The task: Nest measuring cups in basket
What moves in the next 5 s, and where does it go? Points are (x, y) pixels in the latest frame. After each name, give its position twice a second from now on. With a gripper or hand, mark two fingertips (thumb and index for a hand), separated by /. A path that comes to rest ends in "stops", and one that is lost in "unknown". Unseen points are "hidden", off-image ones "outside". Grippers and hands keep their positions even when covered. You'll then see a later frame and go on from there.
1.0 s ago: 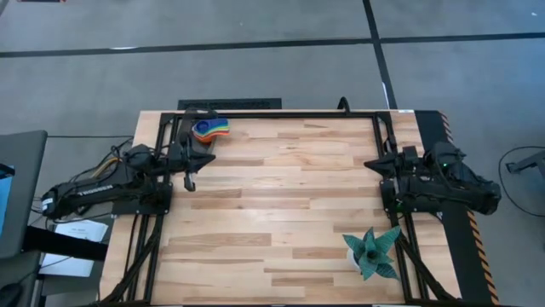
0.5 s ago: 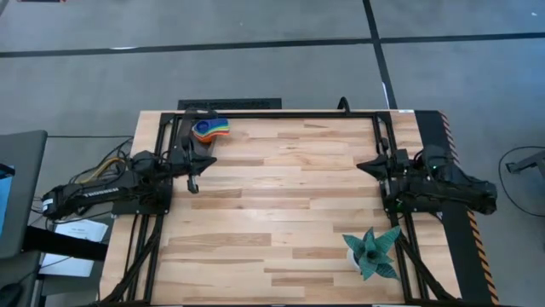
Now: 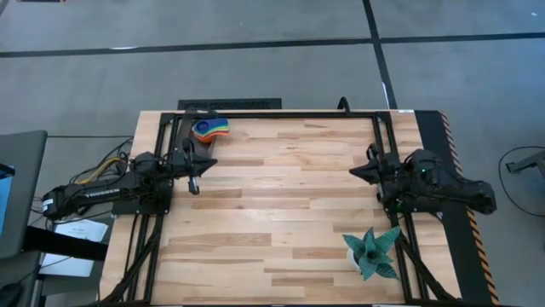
robot's left gripper: (216, 161)/(216, 161) (217, 163)/(217, 163) (218, 166)/(218, 166) (219, 172)/(219, 172) (217, 171)/(217, 171) (217, 170)/(217, 170) (213, 176)/(213, 176) (213, 179)/(213, 179) (214, 167)/(214, 167) stops
robot's right gripper: (350, 171)/(350, 171) (347, 180)/(347, 179) (345, 182)/(345, 182) (342, 186)/(342, 185) (343, 185)/(343, 185) (343, 191)/(343, 190) stops

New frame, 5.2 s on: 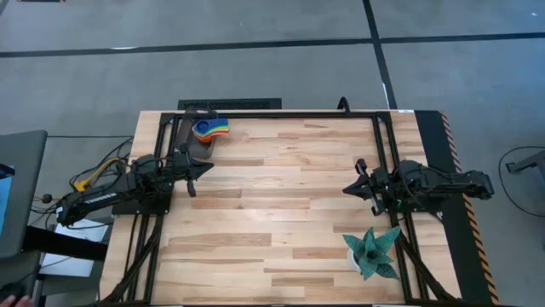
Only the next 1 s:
human hand: (0, 305)/(13, 297) (6, 282)/(22, 283) (6, 282)/(20, 285)

